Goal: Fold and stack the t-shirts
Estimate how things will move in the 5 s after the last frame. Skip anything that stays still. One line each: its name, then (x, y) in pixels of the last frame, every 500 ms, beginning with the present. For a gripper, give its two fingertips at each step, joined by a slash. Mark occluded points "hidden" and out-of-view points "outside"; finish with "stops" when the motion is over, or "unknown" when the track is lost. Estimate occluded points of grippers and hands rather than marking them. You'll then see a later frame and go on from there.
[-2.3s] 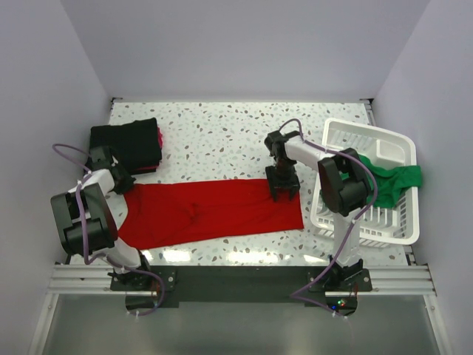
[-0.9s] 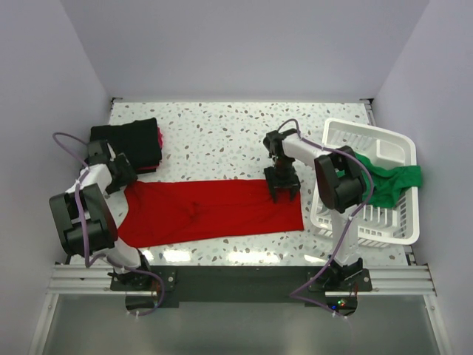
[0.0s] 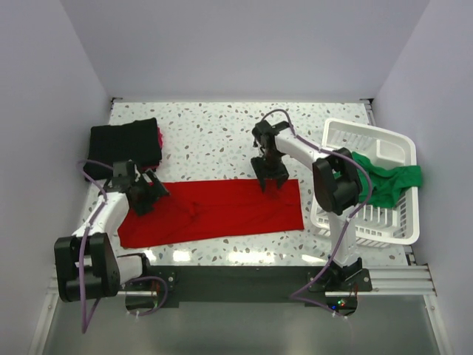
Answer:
red t-shirt: (209, 212) (214, 211) (227, 208) (236, 199) (239, 188) (234, 181) stops
robot's left gripper: (153, 208)/(169, 194) (160, 207)/(175, 193) (182, 187)/(199, 178) (209, 161)/(228, 157) (218, 137)/(236, 136) (228, 126)/(244, 126) (233, 126)/(248, 125) (213, 135)/(233, 134) (198, 228)/(219, 225) (200, 240)/(215, 236) (209, 242)/(210, 242)
robot's right gripper: (264, 191)/(278, 188) (273, 202)/(284, 200) (276, 221)/(288, 219) (279, 234)/(291, 233) (258, 230)/(271, 229) (236, 238)/(250, 237) (234, 236)/(252, 233) (257, 244)/(271, 240) (255, 247)/(265, 245) (257, 250)/(262, 249) (260, 251)/(262, 250)

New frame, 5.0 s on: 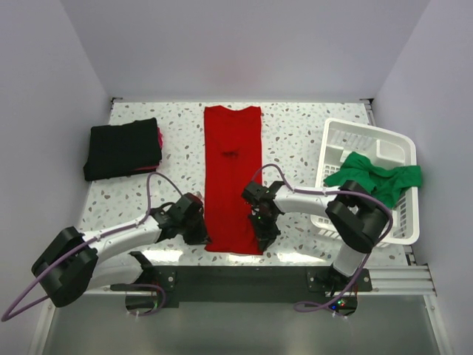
red t-shirt: (233, 180) (233, 183) (233, 184) (233, 184) (233, 185) (232, 186) (232, 184) (232, 176) (232, 169) (232, 165) (232, 161)
robot's left gripper: (209, 242)/(210, 242) (208, 244)/(208, 244) (195, 250)/(207, 247) (199, 252)/(209, 248) (206, 252)/(206, 252) (200, 255)/(200, 255) (202, 242)/(202, 242) (204, 224)/(204, 224) (207, 202)/(207, 202) (209, 179)/(209, 179) (211, 165)/(211, 165)
robot's right gripper: (260, 251)/(261, 250) (268, 251)/(272, 250) (259, 254)/(269, 253) (256, 257)/(264, 256) (260, 258)/(260, 258) (260, 261)/(260, 261) (260, 249)/(260, 249) (258, 232)/(258, 232) (257, 206)/(257, 206) (260, 182)/(260, 182) (263, 166)/(263, 166)

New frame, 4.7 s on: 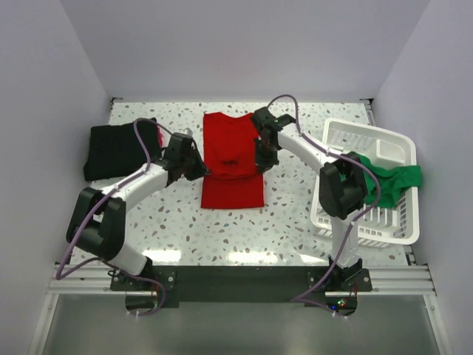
robot's left gripper: (209, 172)/(209, 172) (211, 160)/(211, 160) (203, 160)/(213, 155) (192, 158)/(209, 150) (194, 191)/(209, 186) (193, 195)/(207, 190) (193, 195)/(207, 190) (194, 201)/(206, 197) (202, 200)/(207, 198) (209, 201)/(209, 201) (204, 203)/(204, 203)
robot's right gripper: (260, 172)/(260, 172) (261, 160)/(261, 160) (256, 160)/(262, 160) (249, 155)/(264, 157) (259, 190)/(268, 191) (259, 196)/(265, 197) (262, 200)/(266, 201) (264, 201)/(264, 201) stops

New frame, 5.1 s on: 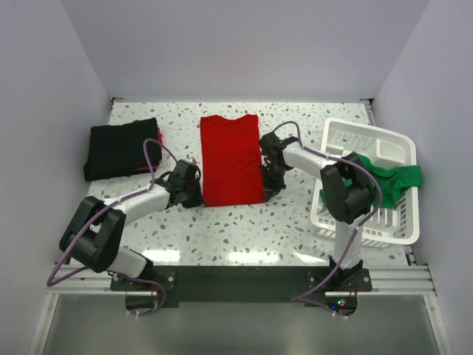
red t-shirt: (231, 161) (233, 173) (236, 186) (235, 186) (235, 185) (236, 178) stops
robot's left gripper: (204, 203)/(204, 203) (201, 209)/(201, 209) (199, 214)/(199, 214) (200, 200)/(200, 200) (199, 181)/(200, 181) (203, 164)/(203, 164) (204, 160)/(204, 160) (188, 155)/(206, 148) (187, 170)/(205, 164) (194, 183)/(210, 178) (197, 185)/(212, 180)
robot's right gripper: (266, 200)/(266, 200) (268, 209)/(268, 209) (275, 216)/(275, 216) (271, 197)/(271, 197) (266, 173)/(266, 173) (265, 154)/(265, 154) (267, 153)/(267, 153) (253, 146)/(273, 148) (250, 150)/(270, 151) (237, 183)/(254, 183) (240, 190)/(256, 190)

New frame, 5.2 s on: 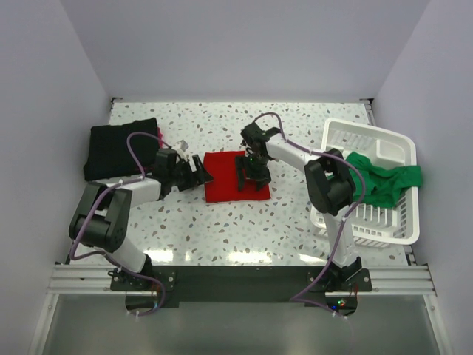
red t-shirt: (236, 177) (232, 176) (221, 175) (210, 173) (193, 163) (171, 144) (159, 134) (143, 128) (135, 139) (130, 146) (126, 151)
robot's left gripper: (198, 183)/(213, 178) (208, 177)/(221, 172) (220, 174)/(221, 174) (197, 166)/(197, 167) (175, 151)/(175, 151) (164, 125)/(165, 125) (153, 115)/(154, 115) (135, 107)/(135, 107) (123, 120)/(123, 120) (79, 129)/(106, 127) (89, 137)/(117, 131)
robot's right gripper: (240, 190)/(256, 190) (240, 190)/(256, 190) (239, 190)/(257, 190) (239, 188)/(258, 186) (243, 193)/(262, 192) (247, 198)/(266, 196) (247, 198)/(267, 196) (248, 200)/(268, 198) (249, 201)/(269, 199) (250, 201)/(271, 199) (250, 195)/(271, 193)

